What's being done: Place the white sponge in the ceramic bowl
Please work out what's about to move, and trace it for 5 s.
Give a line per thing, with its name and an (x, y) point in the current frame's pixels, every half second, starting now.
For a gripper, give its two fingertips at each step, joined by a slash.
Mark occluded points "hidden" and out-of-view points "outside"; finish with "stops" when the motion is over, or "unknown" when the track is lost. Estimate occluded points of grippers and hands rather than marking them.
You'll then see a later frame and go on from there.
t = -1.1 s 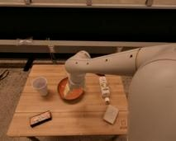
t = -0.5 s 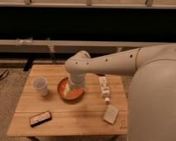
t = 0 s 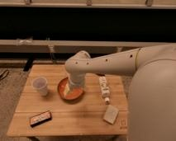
robot's right gripper: (84, 92)/(66, 98) (84, 92)/(66, 98) (84, 92)/(66, 98) (84, 92)/(66, 98) (90, 95)/(71, 100) (104, 104)/(84, 107) (110, 111)/(91, 112) (115, 115)/(96, 113) (119, 116)/(100, 113) (118, 118)/(100, 114) (116, 119)/(102, 116)

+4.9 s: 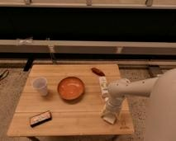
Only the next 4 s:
white sponge: (111, 114) (110, 109) (109, 105) (96, 96) (83, 88) (76, 86) (73, 87) (72, 88) (72, 89)
robot's right gripper: (117, 119)/(101, 116) (112, 118)/(107, 117) (107, 108)/(106, 107) (94, 96)/(93, 96) (80, 90)/(79, 90) (76, 89)/(72, 90) (80, 89)/(66, 92) (78, 89)/(61, 94) (77, 87)/(60, 92)

